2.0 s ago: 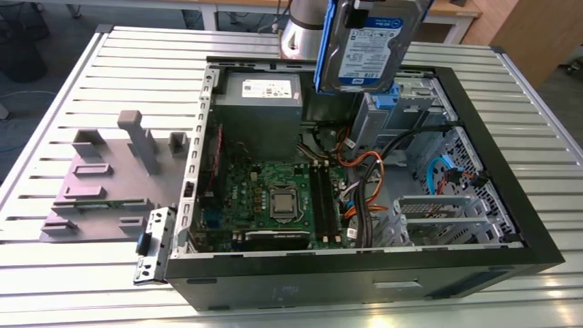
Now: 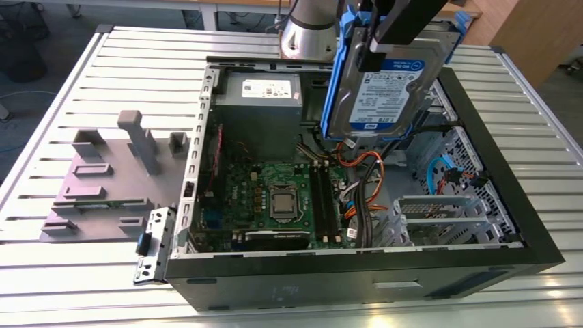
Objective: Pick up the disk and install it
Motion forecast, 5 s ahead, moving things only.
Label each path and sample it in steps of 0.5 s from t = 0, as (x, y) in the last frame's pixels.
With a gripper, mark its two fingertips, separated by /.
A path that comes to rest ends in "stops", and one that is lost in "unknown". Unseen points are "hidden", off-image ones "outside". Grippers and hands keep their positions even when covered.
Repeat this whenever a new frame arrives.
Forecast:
hard disk in blue caddy: (384, 80) (385, 82) (386, 84) (386, 87) (387, 89) (388, 91) (389, 93) (389, 94) (390, 96) stops
gripper: (364, 57)/(370, 73) (364, 59)/(371, 74) (365, 61)/(371, 77) (366, 63)/(373, 80) (366, 66)/(374, 83) (367, 68)/(374, 84) (367, 69)/(375, 86) (368, 71)/(375, 88) (368, 72)/(376, 89) stops

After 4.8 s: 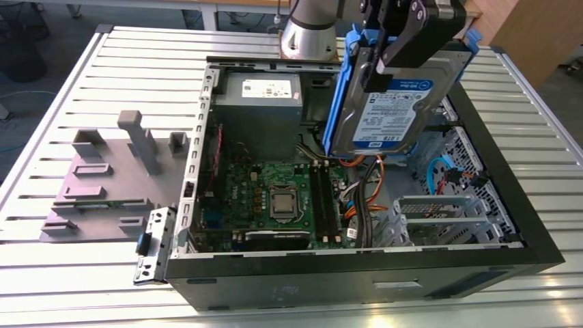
hard disk in blue caddy: (392, 98) (393, 101) (393, 104) (394, 106) (395, 108) (396, 111) (397, 114) (398, 117) (400, 119) stops
gripper: (369, 75)/(377, 92) (370, 77)/(378, 95) (371, 79)/(379, 97) (372, 81)/(380, 100) (373, 84)/(380, 102) (373, 86)/(381, 105) (374, 89)/(382, 108) (375, 92)/(383, 111) (376, 94)/(384, 114) stops

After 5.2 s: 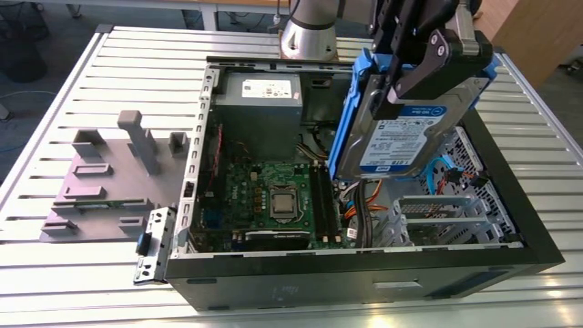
hard disk in blue caddy: (403, 123) (405, 124) (408, 125) (412, 126) (417, 126) (421, 127) (425, 128) (430, 128) (435, 129) (440, 131) (446, 133)
gripper: (379, 97)/(387, 117) (382, 98)/(390, 118) (385, 99)/(394, 119) (389, 100)/(398, 120) (394, 100)/(403, 120) (399, 101)/(409, 121) (404, 101)/(414, 121) (409, 101)/(419, 121) (414, 102)/(424, 122) (420, 103)/(430, 123) (426, 105)/(437, 126)

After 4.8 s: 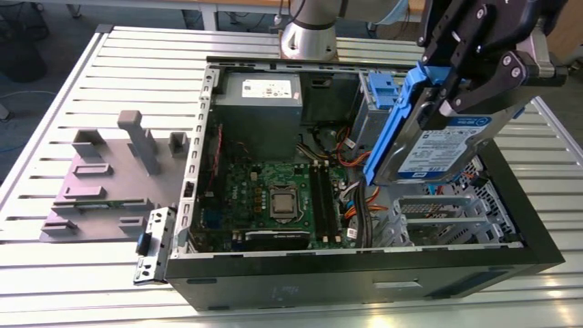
hard disk in blue caddy: (444, 132) (450, 134) (457, 138) (464, 141) (470, 144) (477, 147) (483, 149) (489, 152) (493, 153) stops
gripper: (424, 104)/(434, 125) (430, 107)/(441, 128) (438, 109)/(450, 130) (446, 112)/(458, 133) (454, 114)/(466, 136) (461, 117)/(474, 138) (468, 119)/(482, 140) (474, 121)/(488, 143) (479, 123)/(493, 145) stops

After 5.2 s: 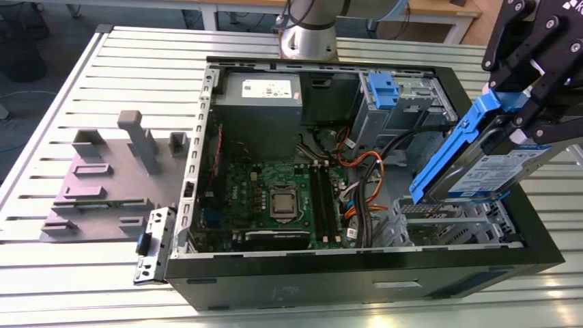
hard disk in blue caddy: (496, 154) (495, 155) (494, 155) (493, 155) (493, 157) (492, 159) (491, 161) (490, 162) (488, 164) (487, 167) (484, 169)
gripper: (483, 123)/(497, 145) (482, 124)/(496, 146) (480, 124)/(494, 146) (480, 125)/(494, 147) (481, 127)/(495, 150) (481, 129)/(493, 151) (480, 130)/(493, 153) (480, 133)/(492, 155) (479, 135)/(491, 158) (477, 138)/(489, 160) (475, 140)/(487, 162)

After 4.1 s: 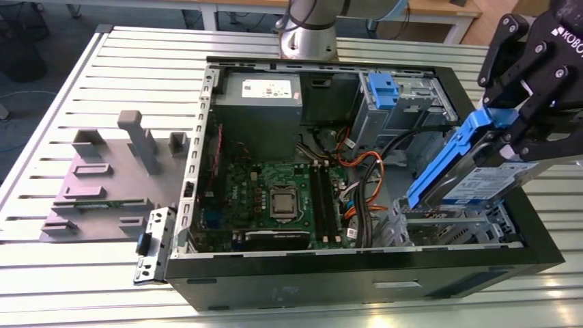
hard disk in blue caddy: (488, 165) (486, 167) (484, 169) (482, 171) (480, 174) (478, 175) (477, 177) (476, 178) (474, 180) (473, 181) (471, 183)
gripper: (478, 136)/(490, 158) (476, 138)/(488, 161) (475, 140)/(486, 163) (473, 143)/(485, 165) (472, 145)/(483, 167) (470, 147)/(481, 169) (469, 149)/(480, 171) (467, 151)/(478, 173) (466, 153)/(477, 175) (465, 156)/(475, 177) (463, 158)/(474, 180)

